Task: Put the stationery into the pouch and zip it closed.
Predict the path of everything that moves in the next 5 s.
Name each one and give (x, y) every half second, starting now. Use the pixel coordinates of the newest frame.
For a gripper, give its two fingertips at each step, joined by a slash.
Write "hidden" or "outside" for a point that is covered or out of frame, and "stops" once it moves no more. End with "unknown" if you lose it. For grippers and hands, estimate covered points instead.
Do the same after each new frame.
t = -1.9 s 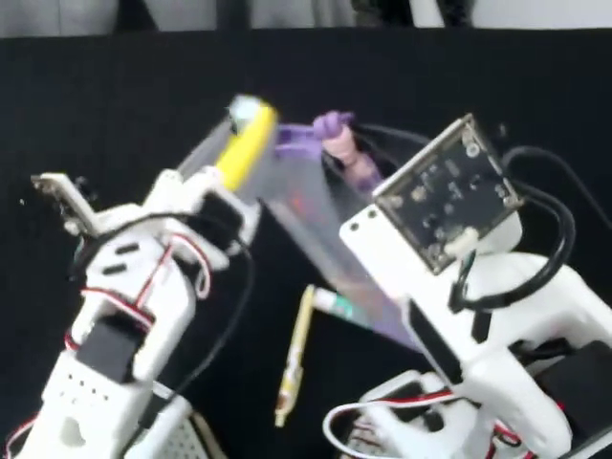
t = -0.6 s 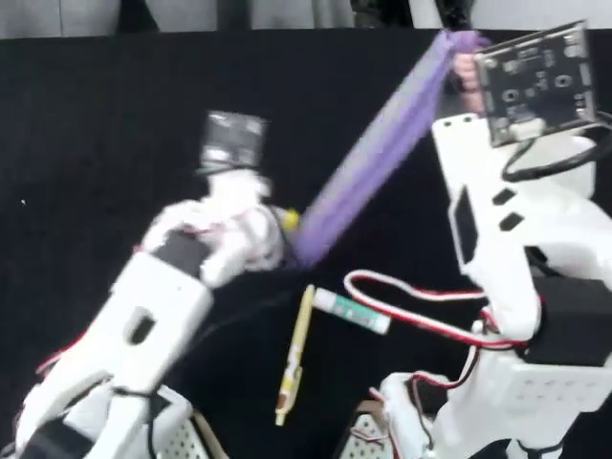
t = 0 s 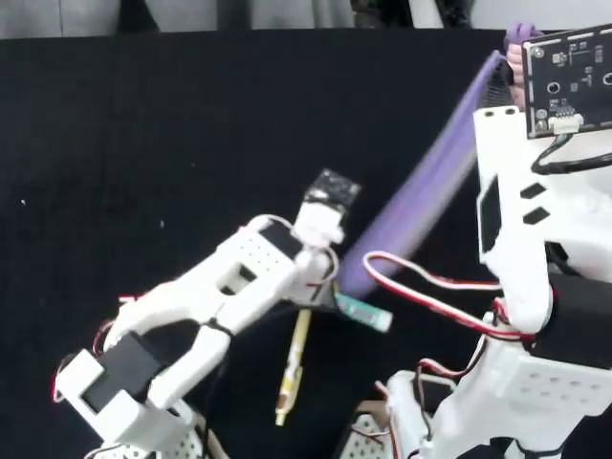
purple mesh zipper pouch: (426, 186) (421, 180) (421, 175) (439, 180) (449, 183) (430, 182) (373, 191) (283, 206) (289, 228) (298, 227) (295, 207)
yellow pen: (295, 356) (295, 356) (292, 354) (280, 345) (264, 333) (235, 312) (212, 187) (127, 160) (185, 189) (220, 204) (203, 201)
orange-capped pen: hidden hidden hidden hidden hidden hidden (400, 215) (310, 233) hidden hidden hidden
left gripper: (298, 290)/(335, 290) (295, 293)/(328, 295) (293, 296)/(321, 300) (293, 297)/(313, 302) (286, 292)/(299, 299) (252, 268)/(266, 273) (187, 124)/(208, 124) (73, 130)/(91, 124) (138, 162)/(155, 155) (177, 176)/(195, 170) (158, 177)/(176, 169)
right gripper: (503, 61)/(530, 52) (503, 61)/(530, 52) (503, 61)/(530, 52) (502, 62)/(529, 52) (501, 62)/(528, 52) (501, 62)/(528, 52) (423, 73)/(451, 57) (329, 110)/(356, 90) (302, 117)/(329, 98) (296, 108)/(322, 89) (295, 97)/(319, 78)

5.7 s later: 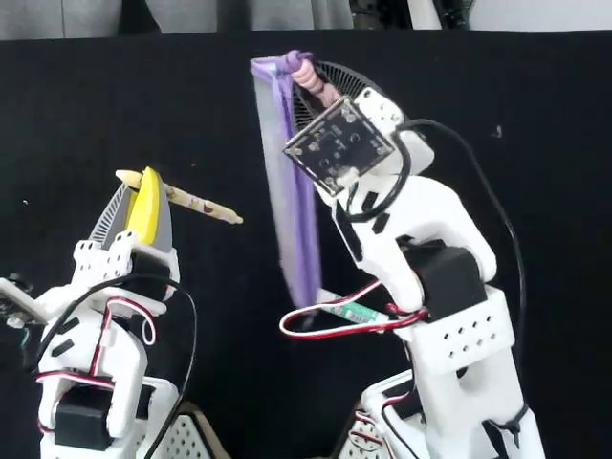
purple mesh zipper pouch: (291, 180) (292, 193) (280, 204) (288, 251) (299, 278) (301, 254) (295, 237) (290, 234) (291, 234) (293, 231) (294, 229)
yellow pen: (179, 197) (179, 197) (156, 178) (164, 170) (162, 178) (143, 204) (155, 227) (185, 234) (239, 244) (280, 252) (290, 252)
light blue eraser: hidden (253, 115) (228, 150) (240, 261) (260, 337) (279, 319) (278, 300) (270, 296) (272, 298) (275, 293) (275, 288)
orange-capped pen: hidden hidden hidden hidden hidden (290, 270) (286, 257) (282, 257) (282, 258) (282, 253) (281, 250)
left gripper: (131, 178)/(149, 168) (131, 178)/(149, 168) (94, 167)/(117, 157) (102, 161)/(125, 150) (98, 169)/(122, 157) (71, 196)/(98, 185) (83, 212)/(110, 205) (119, 213)/(145, 207) (201, 220)/(228, 226) (242, 244)/(272, 267) (247, 273)/(270, 303)
right gripper: (294, 82)/(316, 62) (314, 178)/(334, 157) (333, 234)/(352, 216) (345, 243)/(364, 225) (349, 233)/(367, 213) (334, 198)/(351, 180) (320, 176)/(338, 160) (317, 173)/(335, 157) (317, 173)/(335, 157) (321, 170)/(339, 155) (324, 168)/(342, 153)

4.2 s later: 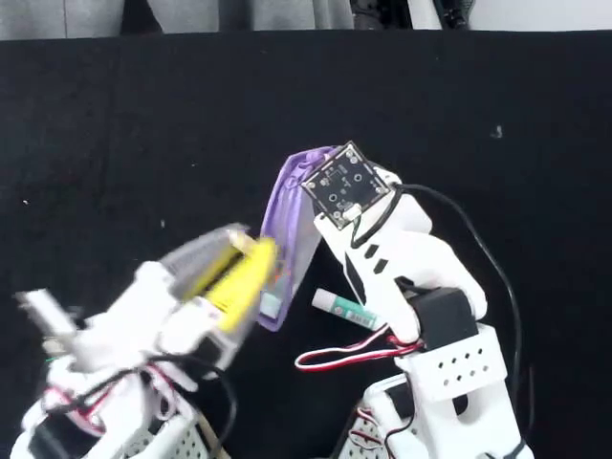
purple mesh zipper pouch: (292, 234) (294, 229) (294, 229) (299, 231) (304, 234) (298, 237) (303, 218) (309, 194) (325, 190) (332, 193) (337, 192)
yellow pen: (266, 251) (290, 252) (290, 252) (295, 251) (299, 250) (290, 252) (294, 242) (298, 237) (313, 239) (321, 242) (327, 242)
light blue eraser: (274, 298) (276, 289) (274, 288) (283, 278) (295, 267) (291, 271) (297, 256) (303, 240) (317, 236) (324, 237) (332, 233)
orange-capped pen: (283, 258) (281, 250) (281, 250) (288, 246) (294, 244) (287, 253) (291, 245) (293, 238) (306, 238) (310, 241) hidden
left gripper: (244, 227)/(272, 241) (241, 256)/(272, 285) (251, 285)/(270, 315) (267, 260)/(285, 286) (263, 217)/(283, 236) (212, 143)/(241, 151) (149, 178)/(179, 181) (266, 284)/(281, 306) (316, 320)/(323, 348) (334, 303)/(343, 330) (342, 291)/(352, 320)
right gripper: (317, 173)/(335, 157) (324, 168)/(342, 153) (324, 168)/(342, 153) (325, 169)/(344, 154) (326, 172)/(344, 156) (324, 175)/(342, 160) (332, 153)/(351, 138) (340, 117)/(359, 103) (360, 104)/(381, 91) (367, 107)/(388, 94) (371, 111)/(393, 97)

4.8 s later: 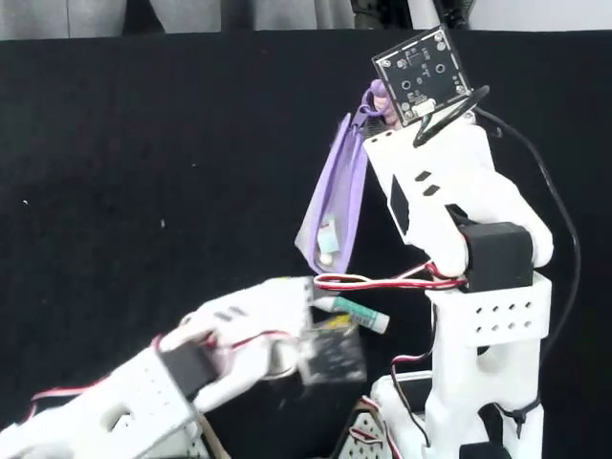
purple mesh zipper pouch: (335, 193) (341, 191) (346, 189) (352, 187) (365, 187) (381, 189) (378, 187) (374, 186) (367, 188) (356, 191) (325, 196)
yellow pen: (325, 245) (331, 237) (337, 229) (345, 221) (363, 217) (377, 220) (374, 218) (370, 215) (362, 218) (350, 225) (321, 230)
green and white glue stick: (351, 311) hidden hidden hidden hidden (349, 309) (344, 306) (339, 302) (310, 302) (266, 306) (199, 255)
light blue eraser: (328, 236) (339, 229) (349, 221) (360, 214) (377, 211) (392, 212) (391, 211) (390, 211) (383, 214) (371, 219) (340, 225)
orange-capped pen: hidden hidden hidden (344, 225) (362, 221) (377, 226) (374, 225) (372, 224) (362, 227) (346, 233) (318, 237)
left gripper: (340, 290)/(351, 317) (345, 293)/(353, 323) (349, 296)/(355, 328) (353, 296)/(358, 328) (354, 293)/(356, 322) (351, 294)/(348, 318) (348, 293)/(344, 316) (345, 292)/(340, 313) (316, 295)/(310, 316) (268, 300)/(262, 323) (199, 254)/(207, 262)
right gripper: (370, 111)/(392, 98) (372, 111)/(395, 97) (374, 112)/(397, 97) (376, 112)/(400, 97) (389, 111)/(413, 96) (406, 109)/(431, 95) (406, 109)/(431, 95) (406, 109)/(431, 95) (399, 111)/(423, 96) (386, 114)/(410, 98) (339, 116)/(364, 99)

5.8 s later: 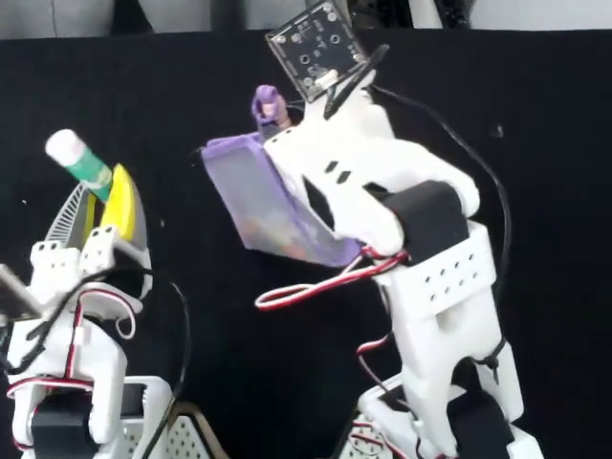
purple mesh zipper pouch: (275, 203) (273, 186) (274, 170) (285, 161) (278, 158) (269, 159) (247, 167) (212, 167) (227, 171) (237, 175) (227, 176)
green and white glue stick: (92, 172) (65, 167) (143, 153) (256, 182) (264, 186) (249, 186) (178, 178) (76, 177) (135, 175) (185, 173) (193, 170)
light blue eraser: (292, 234) (281, 227) (306, 216) (318, 210) (314, 205) (307, 200) (281, 206) (241, 203) (258, 210) (269, 217) (260, 222)
left gripper: (88, 180)/(120, 164) (69, 170)/(95, 153) (148, 156)/(179, 145) (249, 182)/(285, 180) (257, 190)/(295, 189) (240, 188)/(277, 188) (169, 176)/(204, 174) (76, 180)/(103, 165) (132, 178)/(166, 168) (181, 177)/(219, 169) (188, 175)/(223, 168)
right gripper: (264, 119)/(289, 101) (265, 103)/(288, 91) (266, 78)/(289, 65) (285, 70)/(308, 57) (268, 70)/(291, 56) (252, 68)/(274, 55) (211, 78)/(234, 63) (147, 88)/(169, 71) (169, 90)/(191, 73) (185, 94)/(206, 78) (181, 102)/(201, 84)

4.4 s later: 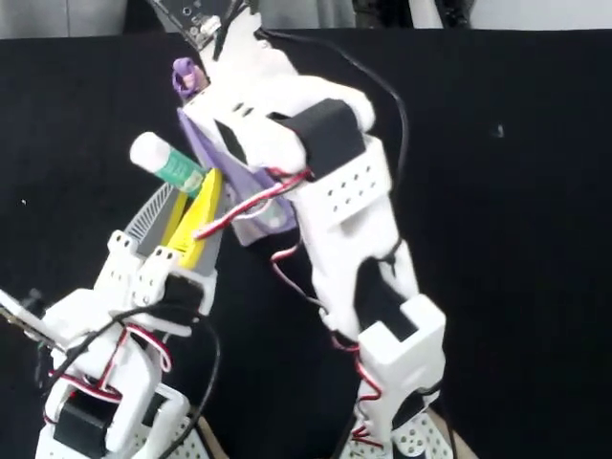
purple mesh zipper pouch: (239, 174) (229, 177) (216, 174) (219, 174) (220, 174) (220, 172) (220, 171) (219, 163) (218, 152) (230, 153) (232, 155)
yellow pen: hidden hidden hidden hidden hidden hidden (228, 226) (228, 208) (228, 178) (247, 172) hidden
green and white glue stick: (182, 173) (199, 171) (170, 164) (174, 168) (177, 175) (175, 186) (174, 198) (167, 187) (155, 161) (190, 186) (263, 208)
light blue eraser: (272, 216) (260, 222) hidden hidden hidden hidden hidden hidden (220, 176) (239, 178) (249, 174)
orange-capped pen: hidden hidden hidden hidden hidden hidden hidden hidden (229, 182) (244, 181) hidden
left gripper: (178, 177)/(216, 169) (194, 176)/(229, 170) (163, 169)/(198, 161) (165, 172)/(201, 162) (164, 177)/(202, 169) (158, 186)/(201, 184) (152, 195)/(199, 199) (99, 203)/(133, 200) (17, 211)/(22, 192) (66, 181)/(100, 169) (125, 164)/(162, 158)
right gripper: (186, 92)/(208, 76) (179, 104)/(199, 86) (188, 94)/(209, 77) (199, 88)/(220, 71) (206, 83)/(227, 67) (208, 82)/(229, 65) (210, 80)/(231, 64) (217, 78)/(239, 61) (229, 75)/(252, 58) (230, 75)/(253, 58) (223, 80)/(246, 62)

